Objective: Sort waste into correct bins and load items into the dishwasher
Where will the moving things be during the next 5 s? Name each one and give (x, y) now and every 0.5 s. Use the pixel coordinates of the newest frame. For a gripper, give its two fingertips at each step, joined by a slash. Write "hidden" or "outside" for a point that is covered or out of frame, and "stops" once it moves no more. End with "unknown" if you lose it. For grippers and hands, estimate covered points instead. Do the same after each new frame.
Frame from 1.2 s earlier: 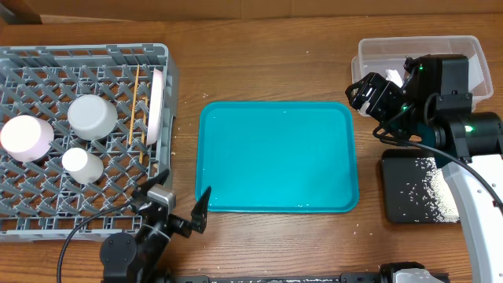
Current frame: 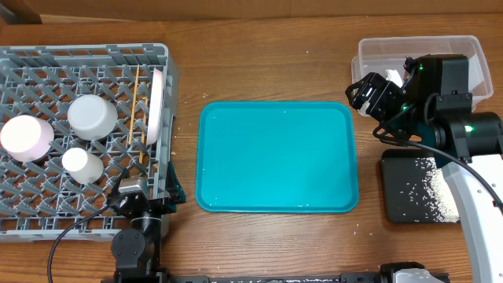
robot's right gripper: (347, 91)/(379, 113) (348, 91)/(379, 113) (348, 91)/(379, 113) (352, 93)/(384, 115) (379, 126)/(412, 145) (371, 154)/(405, 159) (367, 157)/(404, 156) (363, 160)/(405, 157) stops

